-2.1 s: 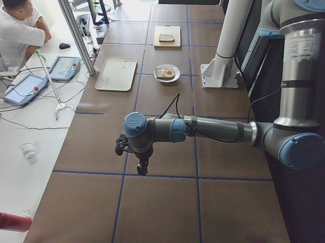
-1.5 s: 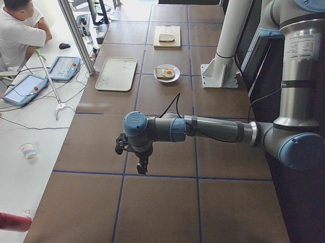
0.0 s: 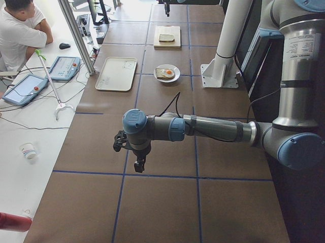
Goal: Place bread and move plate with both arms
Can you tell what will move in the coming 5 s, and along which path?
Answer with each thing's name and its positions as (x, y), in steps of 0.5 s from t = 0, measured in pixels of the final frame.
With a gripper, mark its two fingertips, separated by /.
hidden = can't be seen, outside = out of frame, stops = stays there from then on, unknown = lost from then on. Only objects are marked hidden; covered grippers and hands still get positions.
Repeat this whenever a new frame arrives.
robot's right gripper: (168, 17)/(167, 15) (165, 29)/(164, 26) (164, 34)/(165, 32) (166, 37)/(166, 36) (166, 37)/(167, 35) (166, 37)/(166, 35) (166, 37)/(166, 36) (166, 37)/(166, 36) (167, 36)/(167, 36) (168, 34)/(168, 34) (164, 35)/(164, 35)

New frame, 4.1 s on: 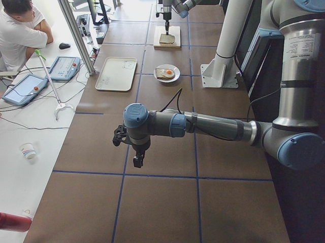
plain bread slice: (167, 38) (168, 38) (167, 45) (166, 54) (165, 60) (165, 65) (165, 68) (166, 69) stops
robot's left gripper: (141, 165)/(147, 148) (141, 164)/(147, 147) (141, 164)/(147, 147) (141, 164)/(146, 147) (141, 164)/(146, 147) (140, 163)/(146, 146) (140, 162)/(146, 145) (141, 161)/(146, 144) (141, 160)/(147, 143) stops
robot's right gripper: (167, 36)/(167, 36) (167, 34)/(167, 34) (163, 36)/(163, 36) (164, 48)/(164, 48) (165, 58)/(165, 58) (164, 62)/(164, 62) (164, 64)/(164, 64) (166, 65)/(166, 65) (166, 66)/(166, 66) (164, 66)/(164, 66) (163, 67)/(163, 67)

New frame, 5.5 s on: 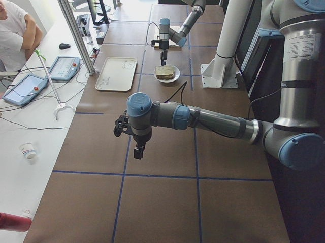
robot's left gripper: (141, 157)/(146, 140) (143, 142)/(146, 126) (151, 119)/(151, 104) (158, 102)/(156, 89) (164, 90)/(161, 78) (168, 86)/(165, 75) (170, 85)/(168, 77) (170, 84)/(168, 77) stops
robot's right gripper: (164, 66)/(162, 66) (161, 54)/(160, 54) (155, 39)/(157, 38) (154, 27)/(155, 26) (154, 22)/(155, 21) stops

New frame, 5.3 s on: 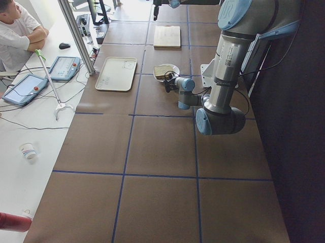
plain bread slice: (164, 70) (154, 67) (145, 63) (135, 61) (123, 65) (116, 68) stops
white round plate: (167, 72) (158, 69) (149, 65) (139, 63) (126, 67) (119, 70) stops
toast with fried egg: (165, 73) (155, 69) (146, 66) (137, 64) (124, 68) (117, 71) stops
robot's left gripper: (169, 81)/(168, 79) (168, 78)/(168, 78) (159, 71)/(159, 71) (143, 69)/(142, 69) (129, 74)/(129, 73) (125, 77)/(125, 77) (125, 77)/(124, 76) (126, 79)/(124, 75) (129, 80)/(127, 74) (133, 84)/(131, 77) (137, 94)/(138, 88)
robot's right gripper: (155, 22)/(156, 21) (155, 22)/(156, 21) (155, 22)/(157, 21) (156, 21)/(158, 20) (156, 20)/(158, 20) (156, 20)/(157, 19) (156, 20)/(158, 19) (156, 20)/(158, 19) (157, 19)/(158, 19) (156, 16)/(157, 15) (156, 11)/(156, 9)

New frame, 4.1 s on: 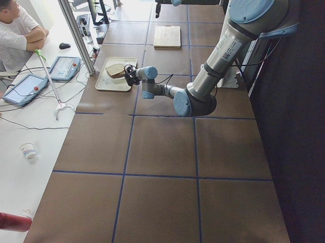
robot's left gripper: (130, 80)/(127, 74) (133, 85)/(132, 78) (137, 98)/(139, 92) (128, 127)/(134, 120) (134, 156)/(141, 143) (143, 171)/(148, 154) (145, 174)/(149, 156) (143, 176)/(146, 158) stops
robot's right gripper: (157, 19)/(158, 18) (156, 16)/(157, 14) (156, 10)/(156, 8) (159, 5)/(158, 1) (162, 2)/outside (165, 0)/outside (166, 1)/outside stops

